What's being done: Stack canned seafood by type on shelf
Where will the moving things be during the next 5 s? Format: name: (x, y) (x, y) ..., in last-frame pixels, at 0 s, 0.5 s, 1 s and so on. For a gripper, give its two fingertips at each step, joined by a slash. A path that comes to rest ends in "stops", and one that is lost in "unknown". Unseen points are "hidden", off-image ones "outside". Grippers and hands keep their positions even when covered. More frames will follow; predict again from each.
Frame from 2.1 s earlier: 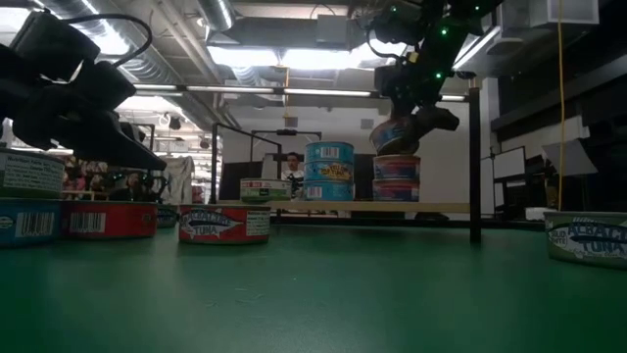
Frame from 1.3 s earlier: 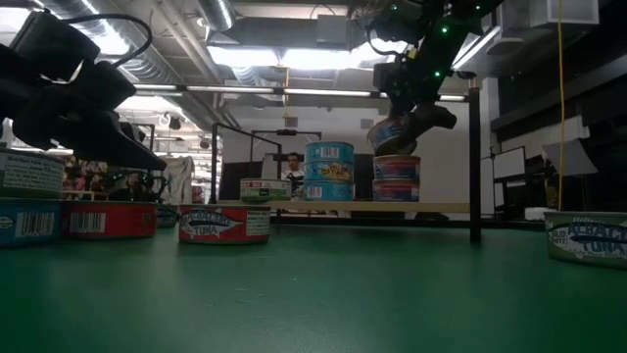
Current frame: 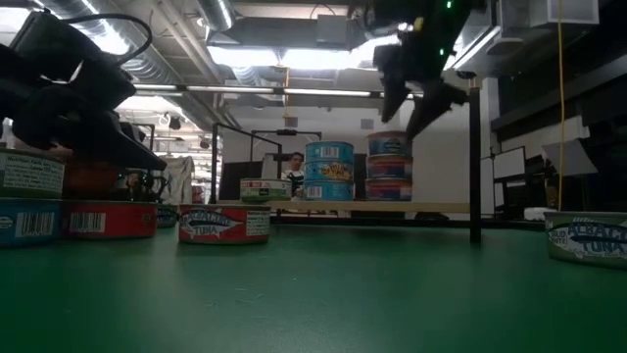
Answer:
robot's left gripper: (164, 166)/(157, 164) (164, 166)/(157, 164) (164, 166)/(157, 164) (164, 167)/(158, 162) (174, 165)/(173, 163) (172, 174)/(174, 171) (166, 183)/(169, 182) (159, 206)/(162, 213) (161, 211)/(162, 215) (161, 213)/(161, 213) (170, 207)/(170, 207)
robot's right gripper: (406, 134)/(387, 119) (405, 80)/(386, 73) (398, 16)/(377, 28) outside outside outside outside outside outside outside/(419, 2) (453, 23)/(425, 45)

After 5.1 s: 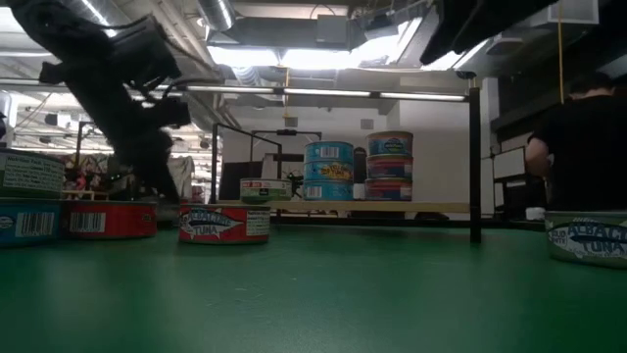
green albacore tuna can: (160, 212) (184, 196) (200, 180) (227, 152) (283, 143) (335, 148) (345, 165) (355, 182) (350, 187) stops
robot's left gripper: (178, 200)/(178, 200) (194, 180)/(194, 180) (206, 156)/(206, 156) (232, 121)/(232, 121) (288, 111)/(288, 111) (346, 122)/(346, 122) (366, 155)/(366, 155) (363, 160)/(363, 160) (362, 159)/(364, 161) (367, 155)/(371, 157) (373, 140)/(376, 142)
robot's right gripper: (455, 35)/(426, 54) (457, 67)/(429, 79) (449, 56)/(422, 73) (450, 56)/(422, 73) (449, 56)/(422, 73) (452, 56)/(423, 73) (453, 56)/(424, 73) (458, 54)/(425, 74) (485, 39)/(435, 74) outside/(510, 68) outside/(603, 99)

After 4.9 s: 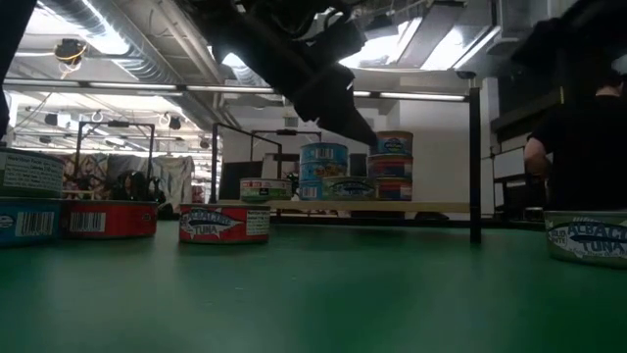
green albacore tuna can: (597, 239) (597, 239) (597, 239) (597, 239) (596, 239) (586, 236) (578, 236) (570, 235) (555, 234) (544, 233) (479, 231)
robot's left gripper: (373, 141)/(376, 143) (373, 141)/(376, 143) (373, 141)/(377, 142) (373, 141)/(377, 142) (373, 141)/(377, 142) (373, 141)/(377, 143) (373, 141)/(377, 143) (373, 141)/(376, 143) (373, 141)/(377, 143) (371, 99)/(375, 98) (364, 71)/(368, 68)
robot's right gripper: outside/(589, 89) outside outside outside outside outside/(625, 214) outside/(611, 212) outside/(598, 234) (599, 227)/(597, 226) (585, 222)/(584, 221) (494, 206)/(494, 206)

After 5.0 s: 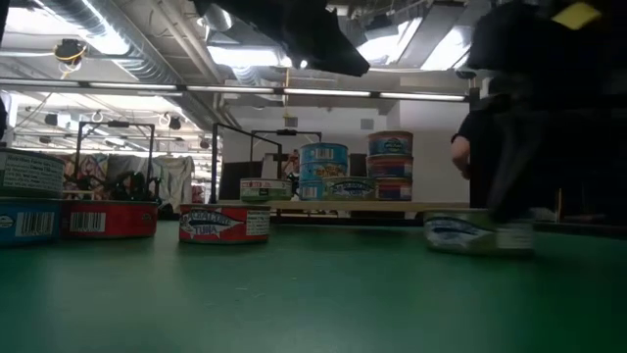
green albacore tuna can: (479, 231) (423, 213) (368, 194) (333, 158) (331, 143) (344, 154) (351, 163) stops
robot's left gripper: (364, 71)/(368, 68) (362, 63)/(364, 60) (338, 37)/(339, 31) (316, 12)/(316, 5) (311, 18)/(311, 12) (309, 22)/(308, 16) (308, 23)/(308, 17) (309, 23)/(308, 16) (308, 23)/(308, 16) (297, 5)/outside outside
robot's right gripper: (494, 206)/(494, 206) (413, 187)/(413, 187) (373, 164)/(373, 164) (333, 123)/(333, 123) (331, 106)/(331, 106) (350, 136)/(350, 136) (357, 146)/(357, 146) (356, 146)/(356, 146) (357, 147)/(355, 145) (358, 147)/(356, 144) (357, 141)/(355, 138)

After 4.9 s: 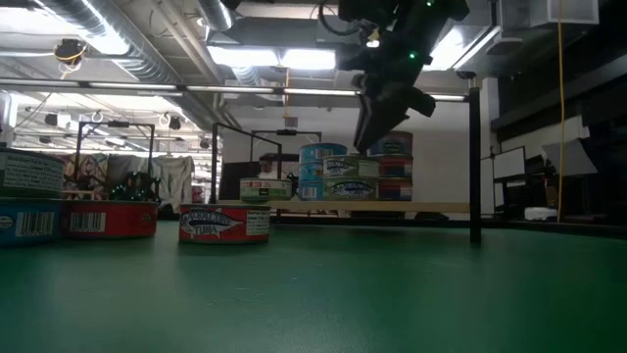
red albacore tuna can: (224, 224) (224, 224) (226, 224) (229, 224) (232, 224) (251, 221) (271, 219) (306, 200) (352, 159) (383, 122) (391, 119)
robot's left gripper: outside (234, 34)/(222, 21) (210, 133)/(193, 130) (213, 203)/(196, 211) (222, 215)/(210, 225) (226, 218)/(225, 218) (257, 209)/(257, 209) (291, 186)/(291, 186) (341, 137)/(341, 137) (382, 86)/(382, 86) (382, 95)/(382, 95)
robot's right gripper: (359, 144)/(357, 142) (355, 127)/(352, 124) (374, 95)/(369, 94) (386, 79)/(379, 79) (394, 85)/(387, 85) (418, 97)/(410, 97) (439, 82)/(432, 82) (440, 96)/(433, 96) (442, 98)/(435, 97) (441, 95)/(434, 94) (450, 57)/(444, 56)

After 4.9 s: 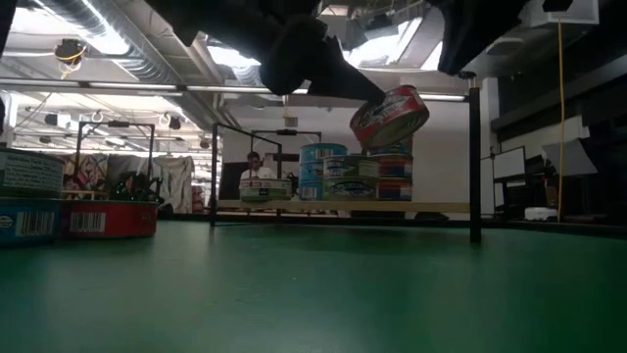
red albacore tuna can: (389, 118) (398, 126) (407, 164) (409, 184) stops
robot's left gripper: (382, 95)/(382, 95) (393, 103)/(393, 103) (415, 143)/(415, 143) (415, 162)/(415, 162) (418, 152)/(420, 157) (369, 102)/(371, 98) (226, 133)/(224, 127) (135, 178)/(134, 176) (120, 208)/(120, 208) (126, 208)/(126, 209) (127, 206)/(130, 206)
robot's right gripper: (450, 66)/(444, 65) (449, 30)/(444, 30) (449, 25)/(444, 26) (449, 24)/(444, 25) (448, 23)/(443, 24) (455, 20)/(450, 23) stops

